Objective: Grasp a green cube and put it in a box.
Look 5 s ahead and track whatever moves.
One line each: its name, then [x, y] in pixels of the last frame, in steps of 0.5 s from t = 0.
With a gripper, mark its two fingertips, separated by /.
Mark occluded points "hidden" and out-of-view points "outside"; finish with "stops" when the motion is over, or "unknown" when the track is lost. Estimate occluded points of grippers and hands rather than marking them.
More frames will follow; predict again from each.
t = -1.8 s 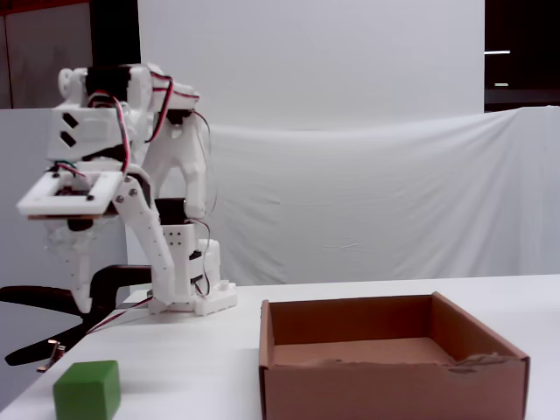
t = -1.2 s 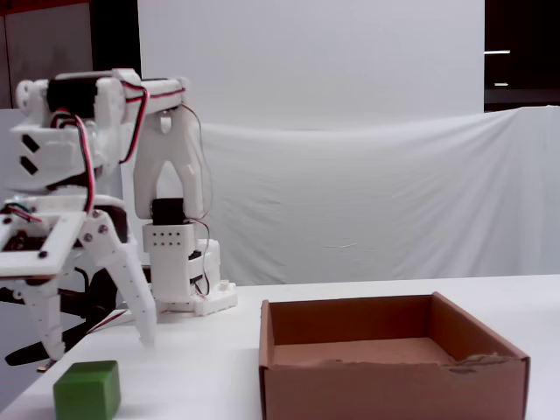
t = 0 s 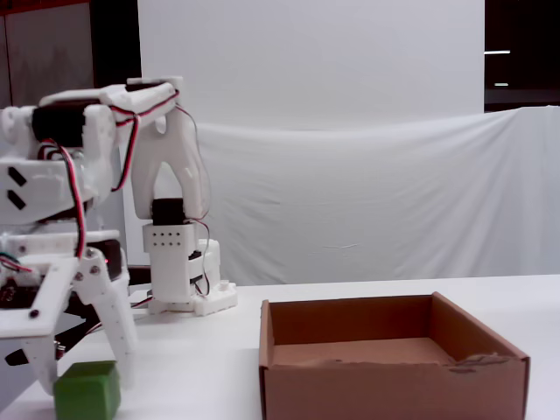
green cube: [87, 393] [88, 388] [89, 383] [106, 365] [166, 316] [260, 267] [321, 269] [325, 304] [328, 339] [329, 346] [328, 346]
white robot gripper: [53, 394]/[126, 388] [56, 389]/[124, 384] [59, 384]/[122, 381] [76, 366]/[138, 363] [137, 317]/[199, 311] [233, 270]/[289, 261] [295, 275]/[346, 263] [301, 311]/[350, 297] [307, 346]/[354, 332] [285, 321]/[338, 310] [257, 281]/[316, 273]

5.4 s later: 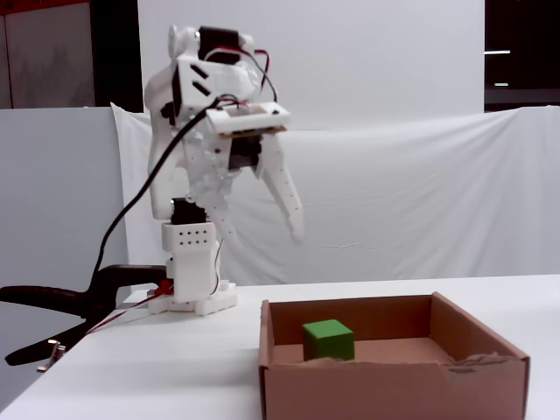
white robot gripper: [235, 249]/[298, 243] [179, 267]/[223, 262] [159, 299]/[194, 298] [153, 322]/[185, 320] [154, 323]/[187, 320] [157, 323]/[196, 319] [159, 323]/[202, 317] stops

